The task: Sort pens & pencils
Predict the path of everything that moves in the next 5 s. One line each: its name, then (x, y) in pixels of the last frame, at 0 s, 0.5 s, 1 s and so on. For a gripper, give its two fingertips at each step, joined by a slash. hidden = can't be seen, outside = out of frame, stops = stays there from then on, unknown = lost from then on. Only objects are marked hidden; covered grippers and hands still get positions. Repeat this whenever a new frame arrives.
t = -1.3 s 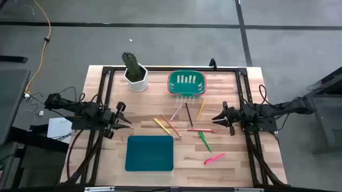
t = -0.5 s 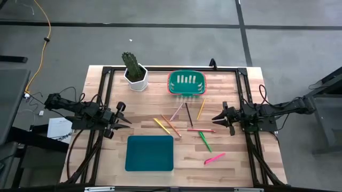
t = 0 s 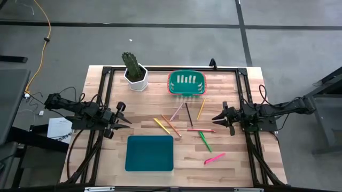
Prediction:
robot's left gripper: (131, 125)/(130, 128) (131, 125)/(130, 128) (126, 110)/(126, 112) (114, 99)/(114, 102) (106, 93)/(105, 96) (106, 92)/(105, 95) (123, 92)/(123, 95) (140, 106)/(139, 109) (142, 113)/(142, 116) (141, 113)/(140, 116) (139, 114)/(139, 117)
robot's right gripper: (212, 122)/(212, 120) (212, 122)/(212, 120) (212, 122)/(212, 120) (212, 122)/(212, 120) (219, 112)/(217, 110) (234, 93)/(232, 92) (209, 96)/(209, 94) (194, 107)/(195, 105) (193, 125)/(195, 124) (196, 137)/(198, 135) (200, 138)/(204, 135)

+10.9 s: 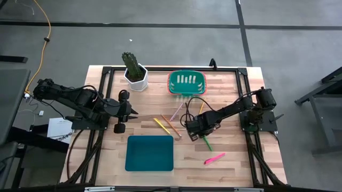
green pen: (206, 140) (197, 127) (188, 114) (184, 100) (189, 87) (193, 81) (192, 81) (189, 83) (182, 89) stops
robot's left gripper: (138, 115)/(138, 118) (138, 115)/(138, 118) (138, 115)/(138, 117) (138, 115)/(138, 117) (139, 112)/(138, 115) (139, 108)/(140, 111) (139, 107)/(140, 110) (139, 107)/(140, 110) (139, 107)/(140, 110) (139, 108)/(139, 111) (138, 111)/(138, 114)
robot's right gripper: (202, 135)/(203, 134) (190, 133)/(192, 132) (179, 115)/(180, 115) (181, 95)/(183, 94) (187, 83)/(188, 83) (190, 79)/(190, 78) (187, 80)/(187, 79) (183, 82)/(184, 80) (181, 83)/(182, 81) (177, 92)/(178, 89) (176, 106)/(178, 103)

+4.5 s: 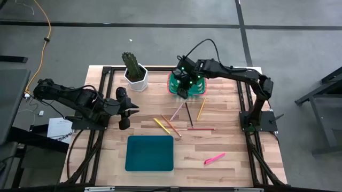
robot's left gripper: (139, 108)/(139, 111) (138, 111)/(138, 114) (138, 115)/(138, 117) (139, 118)/(138, 121) (143, 122)/(142, 124) (138, 108)/(137, 111) (136, 106)/(135, 109) stops
robot's right gripper: (177, 92)/(178, 89) (176, 106)/(178, 103) (181, 116)/(183, 114) (193, 138)/(195, 134) (206, 154)/(207, 150) (224, 160)/(224, 156) (230, 162)/(229, 157) (232, 166)/(230, 162) (223, 162)/(221, 159) (221, 159)/(219, 157) (218, 157)/(216, 154)

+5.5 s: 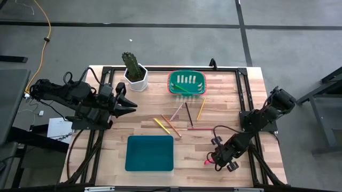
robot's right gripper: (219, 159)/(218, 156) (218, 158)/(217, 155) (219, 159)/(217, 156) (218, 160)/(217, 157) (217, 158)/(216, 156) (211, 159)/(210, 157) (211, 159)/(210, 157) (214, 157)/(212, 155) (214, 158)/(213, 156) (213, 157)/(213, 156) (210, 159)/(210, 159)

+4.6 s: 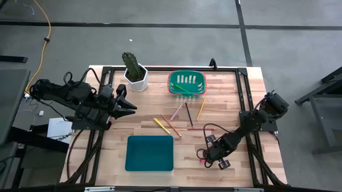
pink pen: (211, 157) (207, 161) (197, 152) (187, 130) (184, 98) (187, 82) (190, 79) (190, 81) (189, 89) (189, 89) hidden
robot's left gripper: (137, 109)/(136, 112) (137, 109)/(136, 112) (136, 111)/(135, 113) (133, 114)/(132, 117) (132, 118)/(131, 121) (134, 117)/(133, 120) (141, 114)/(140, 117) (148, 118)/(147, 121) (148, 117)/(147, 120) (144, 116)/(143, 119) (141, 114)/(140, 117)
robot's right gripper: (213, 157)/(213, 156) (210, 159)/(209, 159) (201, 154)/(201, 154) (189, 133)/(189, 133) (183, 100)/(183, 100) (189, 86)/(189, 85) (192, 81)/(192, 81) (191, 82)/(192, 80) (187, 85)/(188, 84) (174, 95)/(175, 93) (171, 106)/(172, 104)

